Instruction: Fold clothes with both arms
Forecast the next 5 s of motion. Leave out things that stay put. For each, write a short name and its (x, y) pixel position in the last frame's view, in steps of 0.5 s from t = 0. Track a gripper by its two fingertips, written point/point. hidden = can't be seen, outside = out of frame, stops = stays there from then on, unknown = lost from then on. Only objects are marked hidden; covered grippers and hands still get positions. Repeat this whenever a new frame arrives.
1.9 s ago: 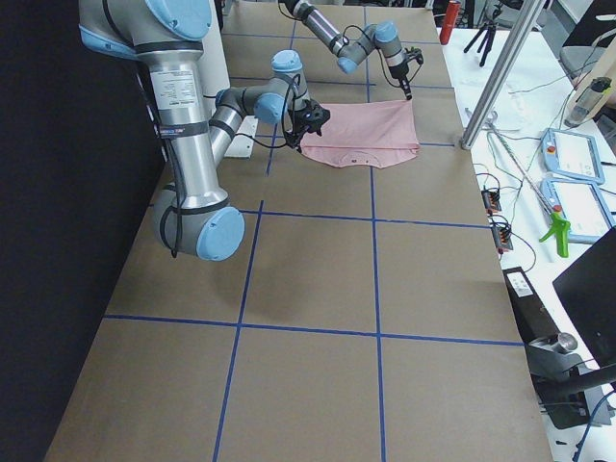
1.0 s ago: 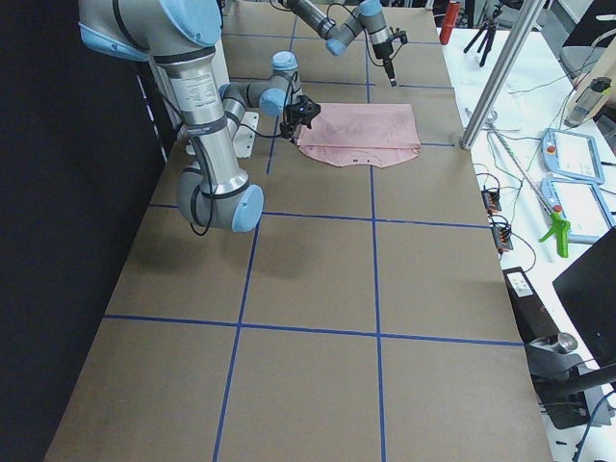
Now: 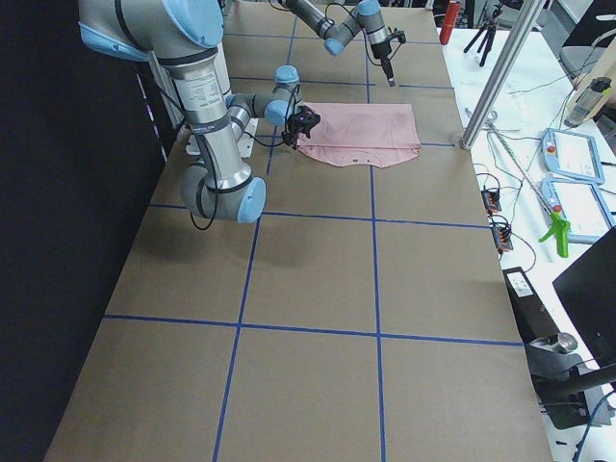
robot's left gripper: (392, 83)/(393, 87) (391, 83)/(393, 87) (391, 83)/(393, 87) (391, 82)/(393, 86) (363, 81)/(366, 84) (314, 93)/(319, 97) (302, 101)/(307, 105) (298, 105)/(303, 109) (299, 108)/(299, 108) (296, 98)/(296, 98) (325, 81)/(325, 81)
robot's right gripper: (308, 139)/(295, 149) (308, 140)/(296, 150) (306, 144)/(297, 151) (302, 146)/(301, 147) (302, 142)/(302, 143) (301, 141)/(300, 141) (300, 141)/(300, 141) (300, 141)/(300, 141) (300, 140)/(300, 141) (294, 132)/(293, 132) (312, 118)/(311, 119)

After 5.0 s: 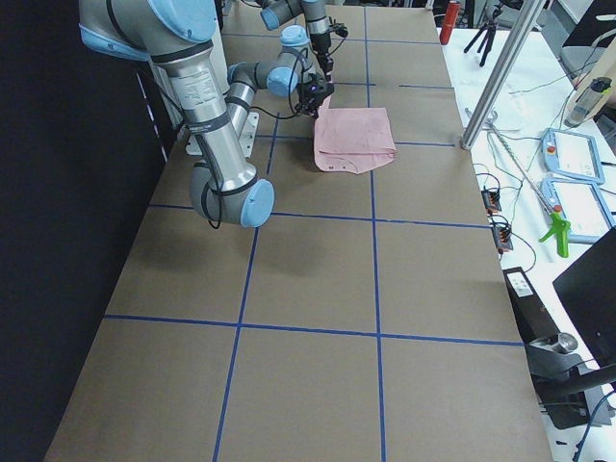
pink shirt: (349, 135) (359, 136) (362, 136) stops
robot's left gripper: (329, 81)/(329, 81) (365, 87)/(365, 87) (376, 96)/(376, 96) (388, 99)/(390, 102) (394, 89)/(398, 96) (403, 52)/(402, 58) (394, 12)/(389, 18) outside/(378, 2) outside/(367, 0) outside outside
robot's right gripper: (316, 118)/(315, 118) (367, 119)/(366, 119) (382, 127)/(382, 127) (400, 141)/(393, 147) (421, 142)/(408, 157) (429, 183)/(421, 203) (426, 235)/(425, 262) (398, 251)/(399, 282) (386, 261)/(388, 292) (372, 273)/(374, 305) (366, 278)/(369, 310)

